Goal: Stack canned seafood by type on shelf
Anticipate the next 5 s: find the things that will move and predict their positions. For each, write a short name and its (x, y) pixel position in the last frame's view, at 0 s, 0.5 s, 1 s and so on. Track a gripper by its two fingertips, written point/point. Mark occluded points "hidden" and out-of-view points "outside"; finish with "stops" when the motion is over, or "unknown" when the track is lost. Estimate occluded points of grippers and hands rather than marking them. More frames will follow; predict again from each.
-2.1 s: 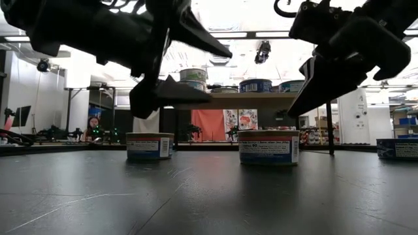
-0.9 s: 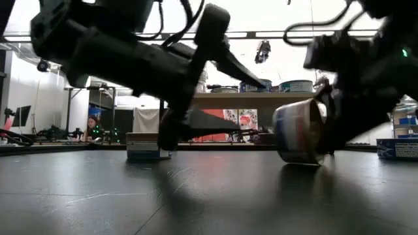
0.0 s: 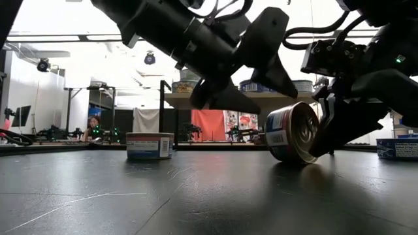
orange and blue seafood can: (293, 133) (290, 133) (295, 133) (271, 102) (272, 40) hidden hidden hidden hidden hidden hidden
left gripper: (297, 97)/(262, 112) (316, 127)/(278, 133) (302, 125)/(278, 129) (278, 95)/(255, 99) (270, 22)/(253, 36) (256, 0)/(256, 5) (248, 0)/(251, 0) (234, 0)/(237, 0) (237, 0)/(240, 0) (235, 0)/(240, 1) (227, 0)/(235, 2)
right gripper: (312, 155)/(310, 149) (313, 157)/(310, 152) (320, 159)/(316, 154) (326, 104)/(323, 99) (332, 44)/(329, 40) outside outside outside outside outside outside

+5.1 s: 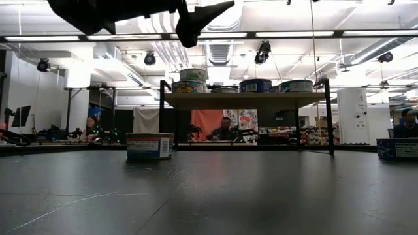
orange and blue seafood can: hidden (258, 1) (268, 39) (278, 52) (280, 62) (282, 67) (282, 72) (282, 73) (282, 77) stops
left gripper: (225, 0)/(234, 3) (199, 0)/(200, 24) (180, 33)/(175, 42) (181, 37)/(173, 48) (180, 40)/(172, 49) (179, 42)/(171, 50) stops
right gripper: outside (265, 4)/(261, 0) (273, 45)/(270, 27) (285, 57)/(283, 40) (288, 67)/(285, 51) (289, 72)/(286, 57) (289, 77)/(286, 63) (288, 78)/(286, 66) (289, 79)/(286, 70) stops

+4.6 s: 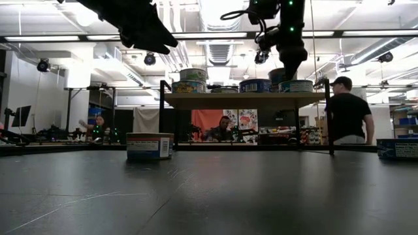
left gripper: (178, 44)/(170, 53) (178, 44)/(170, 53) (169, 50)/(163, 64) (145, 63)/(142, 78) (121, 75)/(120, 93) (129, 99)/(131, 105) (150, 91)/(147, 100) (167, 85)/(159, 99) (176, 83)/(166, 94) (181, 81)/(169, 89) (182, 80)/(170, 88)
right gripper: (289, 80)/(287, 72) (289, 78)/(288, 73) (288, 46)/(287, 43) (286, 35)/(284, 31) (284, 23)/(282, 19) (301, 23)/(298, 19) (327, 71)/(324, 67) (373, 102)/(369, 100) (399, 121)/(396, 119) (402, 136)/(399, 134) (394, 141)/(391, 140)

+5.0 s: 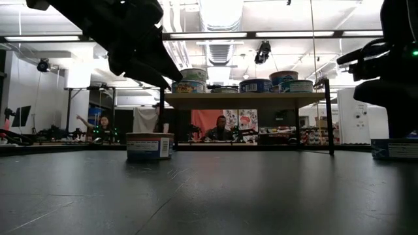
blue tuna can: (400, 150) (374, 151) (361, 151) (361, 151) (358, 151) (338, 152) (307, 153) (287, 153) stops
left gripper: (182, 80)/(170, 88) (185, 74)/(172, 84) (189, 69)/(175, 82) (193, 40)/(181, 63) (219, 17)/(208, 49) (235, 15)/(222, 47) (237, 12)/(222, 51) (242, 22)/(224, 65) (254, 53)/(231, 92) (265, 84)/(238, 118) (281, 130)/(277, 132)
right gripper: (394, 141)/(391, 140) (365, 140)/(361, 139) (339, 133)/(334, 129) (357, 122)/(353, 119) (365, 136)/(360, 135) (346, 140)/(342, 138) (309, 109)/(305, 107) (291, 92)/(287, 89) (306, 105)/(301, 101) (321, 118)/(315, 114) (309, 112)/(305, 109)

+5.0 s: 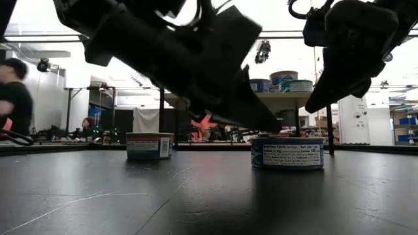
blue tuna can: (287, 153) (285, 153) (280, 144) (275, 135) (273, 131) (268, 131) (266, 117) (267, 95) (267, 72) (268, 60) (269, 50)
left gripper: (281, 130)/(277, 132) (271, 134)/(266, 142) (272, 138)/(273, 140) (272, 142)/(280, 138) (280, 145)/(285, 137) (285, 145)/(285, 137) (270, 115)/(269, 110) (246, 67)/(244, 64) (222, 19)/(219, 18) (214, 0)/(211, 0) (219, 0)/(218, 9)
right gripper: (309, 112)/(305, 109) (313, 116)/(309, 112) (305, 98)/(307, 111) (297, 81)/(305, 110) (281, 85)/(291, 110) (270, 112)/(282, 116) (270, 110)/(283, 110) (272, 85)/(285, 92) (274, 60)/(287, 73) (276, 46)/(288, 63) (278, 36)/(288, 55)

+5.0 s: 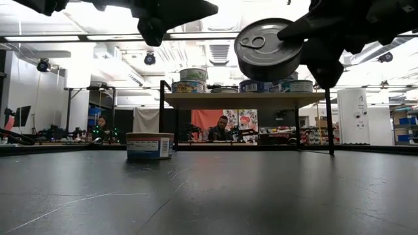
blue tuna can: (269, 50) (269, 31) (263, 14) (259, 3) (259, 3) (259, 3) hidden hidden hidden hidden (207, 3)
left gripper: (219, 0)/(218, 9) (223, 0)/(223, 25) (229, 0)/(232, 22) (238, 0)/(242, 10) (248, 0)/(248, 10) (247, 0)/(248, 10) (239, 0)/(240, 6) (230, 0)/(232, 3) (223, 0)/(224, 5) (216, 0)/(215, 7) (209, 0)/(209, 13)
right gripper: (278, 36)/(288, 55) (281, 17)/(288, 38) (275, 2)/(280, 22) (271, 0)/(276, 9) (272, 0)/(276, 10) (273, 0)/(277, 10) outside outside outside outside (221, 0)/(220, 11)

